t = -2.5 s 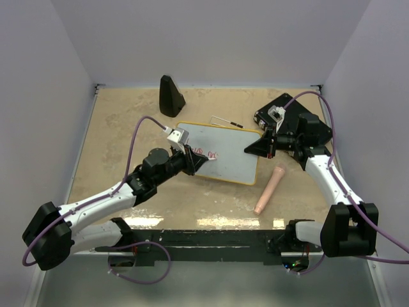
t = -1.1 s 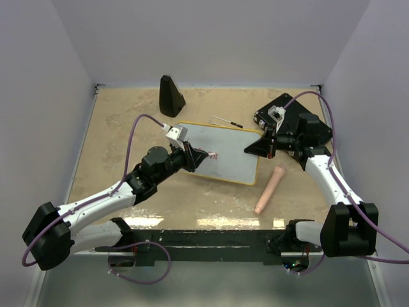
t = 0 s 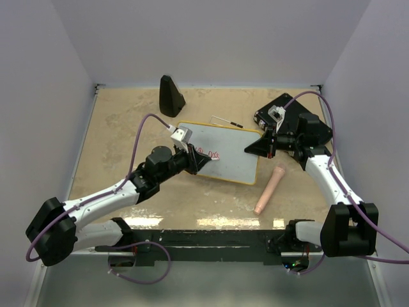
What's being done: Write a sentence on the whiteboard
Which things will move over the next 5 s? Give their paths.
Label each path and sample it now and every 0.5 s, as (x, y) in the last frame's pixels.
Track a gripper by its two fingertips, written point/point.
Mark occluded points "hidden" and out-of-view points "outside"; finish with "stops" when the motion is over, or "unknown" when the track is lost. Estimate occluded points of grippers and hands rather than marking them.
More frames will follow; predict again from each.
robot's left gripper: (208, 156)/(210, 157) (208, 153)/(209, 154) (210, 147)/(212, 148) (210, 148)/(211, 149) (209, 154)/(211, 155) stops

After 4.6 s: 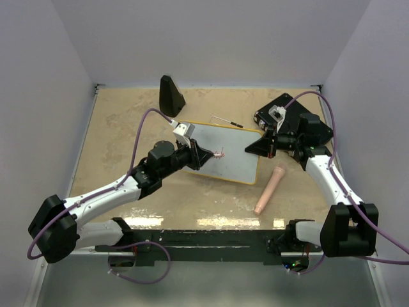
white marker with red ink: (210, 154) (210, 156) (210, 157) (207, 158) (199, 158) (195, 161) (196, 161) (194, 163) (199, 163) (209, 160) (211, 159)
robot's left gripper: (210, 152)/(212, 153) (211, 153)/(213, 154) (213, 156)/(214, 157) (208, 152)/(209, 153) (199, 155)/(200, 156) (195, 158)/(196, 159) (195, 159)/(197, 159) (193, 161)/(194, 161) (197, 163)/(199, 163) (213, 158)/(215, 159) (214, 157)/(215, 158)

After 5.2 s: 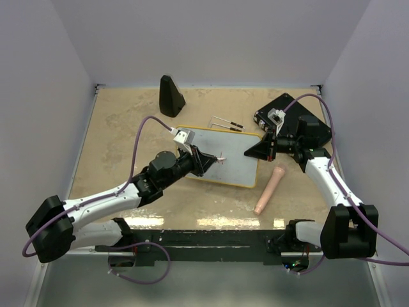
white marker with red ink: (212, 159) (214, 160) (216, 158) (215, 158) (214, 161) (214, 162) (211, 158) (206, 163) (204, 165) (206, 167) (210, 164)
robot's left gripper: (214, 157)/(216, 158) (214, 158)/(216, 159) (218, 155)/(220, 156) (215, 154)/(217, 155) (215, 159)/(217, 159) (217, 161)/(219, 162) (212, 155)/(214, 156) (207, 160)/(208, 161) (204, 162)/(206, 163) (207, 165)/(209, 166) (213, 166)/(214, 167)

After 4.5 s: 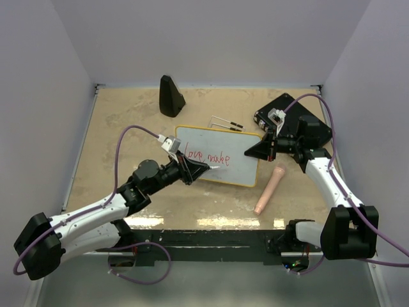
white marker with red ink: (206, 168) (211, 164) (216, 161) (218, 159) (219, 158) (219, 158) (220, 160) (220, 161) (220, 163) (218, 163) (212, 159)
robot's left gripper: (207, 165)/(209, 166) (213, 166)/(215, 167) (219, 160)/(220, 160) (221, 157)/(222, 158) (220, 156)/(222, 157) (219, 156)/(220, 157) (219, 157)/(220, 158) (222, 159)/(223, 160) (222, 161)/(224, 162) (220, 161)/(221, 161) (212, 156)/(214, 157)

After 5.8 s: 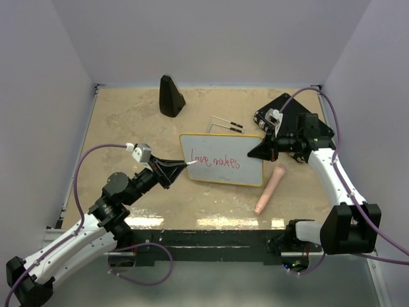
white marker with red ink: (184, 165) (185, 173) (193, 173) (196, 168) (199, 164) stops
robot's left gripper: (184, 162)/(186, 163) (185, 170)/(186, 171) (193, 170)/(195, 171) (198, 166)/(199, 167) (200, 162)/(201, 163) (200, 161)/(202, 162) stops

